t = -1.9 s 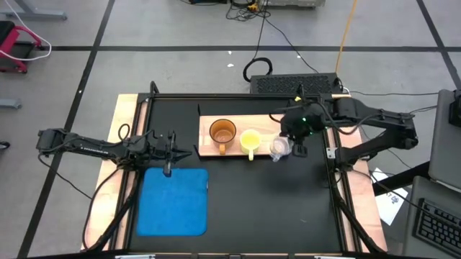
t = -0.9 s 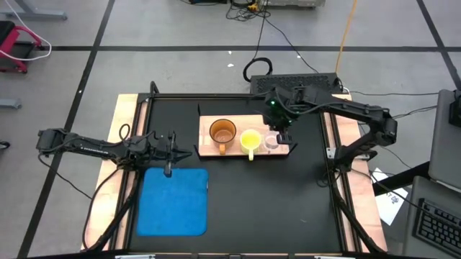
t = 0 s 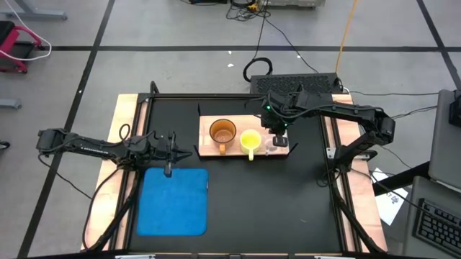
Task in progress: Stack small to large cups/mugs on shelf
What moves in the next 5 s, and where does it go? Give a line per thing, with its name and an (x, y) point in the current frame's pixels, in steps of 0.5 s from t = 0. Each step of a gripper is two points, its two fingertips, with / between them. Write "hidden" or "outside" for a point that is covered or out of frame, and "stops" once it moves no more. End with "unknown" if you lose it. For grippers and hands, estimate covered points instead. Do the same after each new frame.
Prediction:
right gripper: (271, 133)/(276, 143) (268, 132)/(274, 142) (268, 132)/(274, 142) (268, 132)/(274, 142) (268, 131)/(274, 142) (267, 128)/(274, 142) (276, 125)/(282, 137) (286, 123)/(290, 130) (297, 121)/(299, 124) (309, 135)/(310, 137) (314, 142)/(315, 144)

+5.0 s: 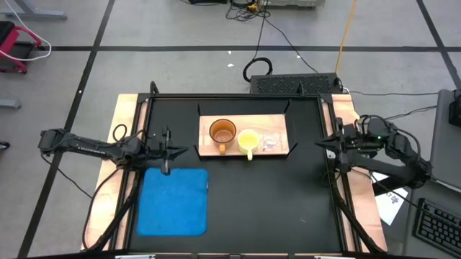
left gripper: (188, 147)/(188, 150) (187, 154)/(187, 156) (186, 156)/(186, 158) (186, 158)/(186, 160) stops

